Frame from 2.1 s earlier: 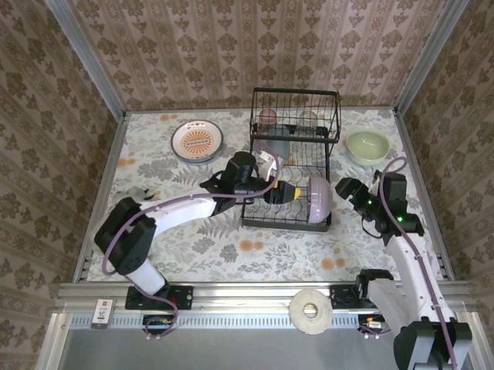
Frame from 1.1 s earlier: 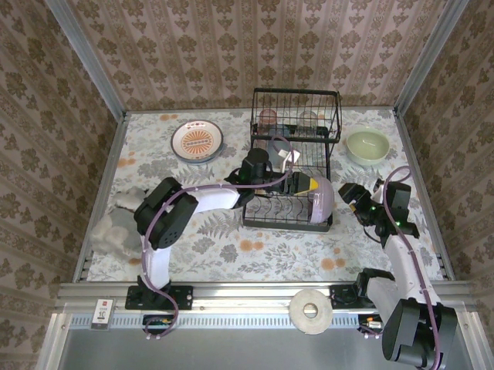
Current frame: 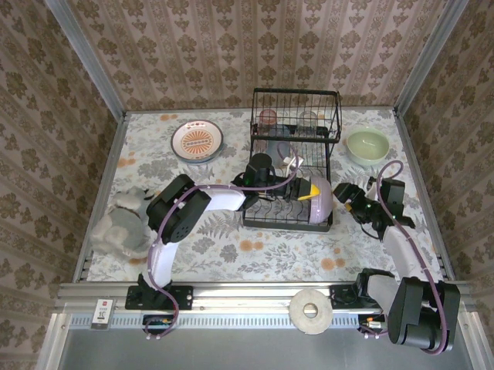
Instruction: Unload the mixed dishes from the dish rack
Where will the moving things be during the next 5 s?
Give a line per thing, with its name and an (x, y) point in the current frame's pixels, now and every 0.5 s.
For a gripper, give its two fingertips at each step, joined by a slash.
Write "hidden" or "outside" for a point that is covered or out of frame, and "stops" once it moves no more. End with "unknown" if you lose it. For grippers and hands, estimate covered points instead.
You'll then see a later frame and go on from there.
robot's left gripper: (318, 193)/(318, 193) (312, 194)/(312, 194) (311, 197)/(311, 197) (311, 200)/(311, 200) (313, 203)/(313, 203) (317, 194)/(317, 194) (321, 189)/(321, 189) (320, 195)/(320, 195) (314, 206)/(314, 206) (309, 211)/(309, 211) (312, 217)/(311, 217)
robot's right gripper: (334, 190)/(345, 203) (331, 187)/(342, 200) (330, 182)/(341, 196) (328, 178)/(340, 194) (327, 178)/(339, 194) (326, 177)/(338, 192) (328, 174)/(340, 189) stops

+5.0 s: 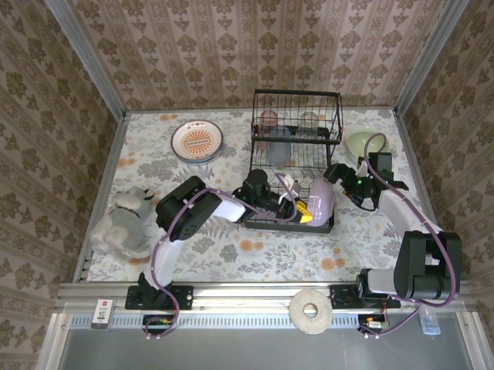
purple bowl: (320, 202) (330, 203) (333, 201) (336, 199) (336, 200) (336, 200) (336, 199) (335, 199) (335, 197) (335, 194) (334, 190)
robot's left gripper: (312, 217)/(312, 217) (323, 214)/(323, 214) (330, 204)/(330, 204) (333, 190)/(335, 192) (333, 187)/(335, 189) (338, 193)/(339, 194) (338, 199)/(338, 199) (335, 208)/(335, 208) (337, 214)/(337, 215) (339, 213)/(339, 215) (339, 205)/(339, 206)
robot's right gripper: (326, 175)/(343, 191) (327, 173)/(344, 188) (328, 169)/(345, 184) (328, 169)/(344, 184) (327, 170)/(343, 186) (326, 170)/(343, 186) (327, 170)/(345, 185) (343, 167)/(364, 183) (354, 191)/(368, 208) (356, 205)/(365, 219) (350, 209)/(358, 220)

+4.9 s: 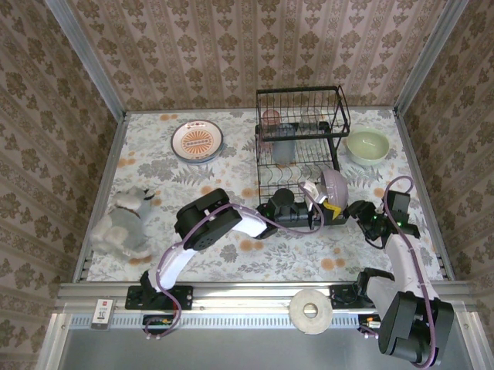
purple bowl: (334, 191) (335, 187) (336, 182) (336, 183) (341, 183) (335, 168) (333, 162) (331, 159) (317, 154) (296, 167) (277, 181)
black wire dish rack: (302, 157) (302, 153) (302, 148) (301, 148) (304, 148) (301, 143) stops
blue translucent tumbler: (284, 144) (284, 140) (284, 136) (284, 136) (286, 138) (283, 132) stops
pink translucent cup: (270, 122) (270, 119) (270, 115) (270, 115) (271, 116) (269, 111) stops
clear glass: (310, 119) (309, 116) (308, 112) (308, 112) (310, 113) (306, 108) stops
robot's left gripper: (339, 207)/(339, 208) (340, 192)/(340, 193) (341, 189)/(342, 190) (336, 203)/(336, 204) (340, 202)/(340, 204) (341, 180)/(342, 180) (335, 163)/(336, 163) (333, 174)/(334, 175) (316, 167)/(316, 168) (290, 190)/(290, 191) (259, 203)/(258, 204)
robot's right gripper: (351, 210)/(359, 222) (347, 216)/(352, 223) (343, 222)/(347, 227) (345, 219)/(349, 224) (348, 217)/(352, 222) (350, 216)/(354, 221) (350, 216)/(355, 221) (352, 203)/(359, 210) (355, 180)/(369, 193) (341, 164)/(364, 179) (308, 161)/(334, 163)

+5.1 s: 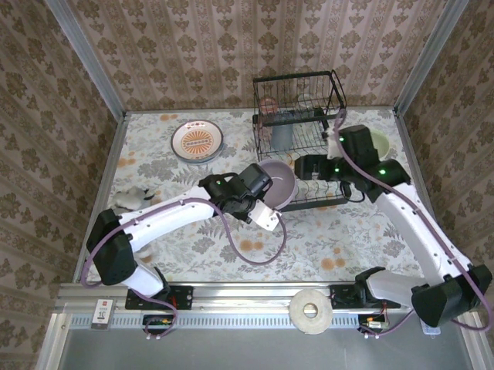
purple bowl: (273, 184) (277, 186) (277, 186) (279, 185) (281, 185) (289, 186) (323, 181) (350, 167) (372, 151) (373, 135) (371, 132)
robot's left gripper: (258, 204)/(257, 205) (260, 203)/(259, 204) (260, 202)/(259, 204) (262, 202)/(261, 203) (266, 198)/(261, 203) (282, 183)/(265, 206) (248, 161)/(258, 197) (182, 161)/(211, 183) (189, 179)/(212, 192) stops
robot's right gripper: (299, 166)/(325, 165) (287, 182)/(308, 177) (295, 183)/(305, 180) (298, 182)/(302, 181) (300, 180)/(303, 180) (310, 182)/(312, 182) (345, 182)/(347, 182) (370, 186)/(372, 187) (387, 166)/(389, 168) (385, 149)/(386, 151) (381, 147)/(383, 149)

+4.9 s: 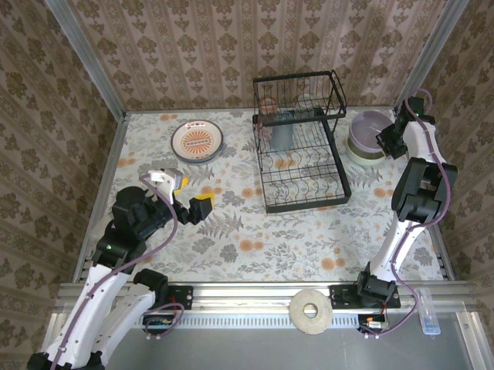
robot's left gripper: (189, 180)/(212, 194) (189, 180)/(212, 194) (190, 180)/(212, 194) (190, 180)/(213, 195) (190, 180)/(213, 195) (190, 180)/(213, 195) (190, 180)/(213, 195) (192, 181)/(214, 194) (196, 182)/(219, 185) (227, 188)/(251, 192) (244, 179)/(263, 180)
robot's right gripper: (382, 147)/(383, 150) (379, 149)/(380, 151) (379, 151)/(381, 153) (381, 152)/(382, 154) (380, 152)/(382, 154) (377, 145)/(384, 155) (373, 138)/(387, 157) (373, 133)/(389, 154) (368, 129)/(384, 151) (339, 154)/(360, 167) (323, 179)/(346, 182)

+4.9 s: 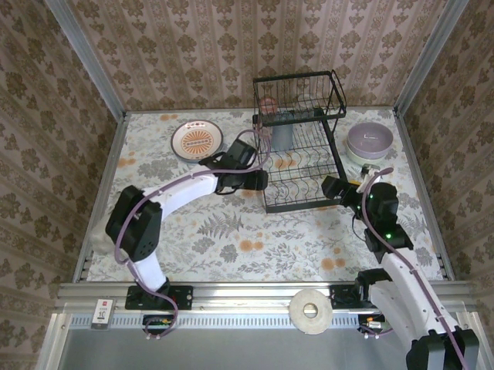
black wire dish rack: (300, 142) (299, 142) (297, 142) (293, 146) (290, 155) (289, 161) stops
blue translucent tumbler: (283, 131) (282, 131) (281, 131) (278, 134) (276, 141) (274, 146) (275, 148) (275, 155) (286, 164) (303, 169) (312, 178)
pink translucent cup: (268, 109) (267, 109) (267, 109) (265, 112) (263, 119) (262, 124) stops
clear glass: (305, 107) (305, 107) (304, 107) (303, 111) (302, 119) (301, 124) stops
robot's left gripper: (243, 179)/(262, 181) (247, 179)/(263, 179) (255, 178)/(262, 178) (251, 180)/(252, 180) (246, 191)/(246, 191) (246, 194)/(246, 194) (245, 196)/(245, 196) (245, 195)/(245, 195) (241, 188)/(256, 190) (232, 180)/(255, 196) (268, 183)/(284, 208)
robot's right gripper: (327, 176)/(349, 181) (316, 185)/(338, 183) (304, 186)/(328, 182) (278, 175)/(302, 164) (266, 156)/(290, 147) (262, 146)/(286, 139) (265, 143)/(280, 138) (265, 157)/(280, 151) (279, 161)/(295, 157) (304, 152)/(321, 153) (314, 162)/(325, 170)

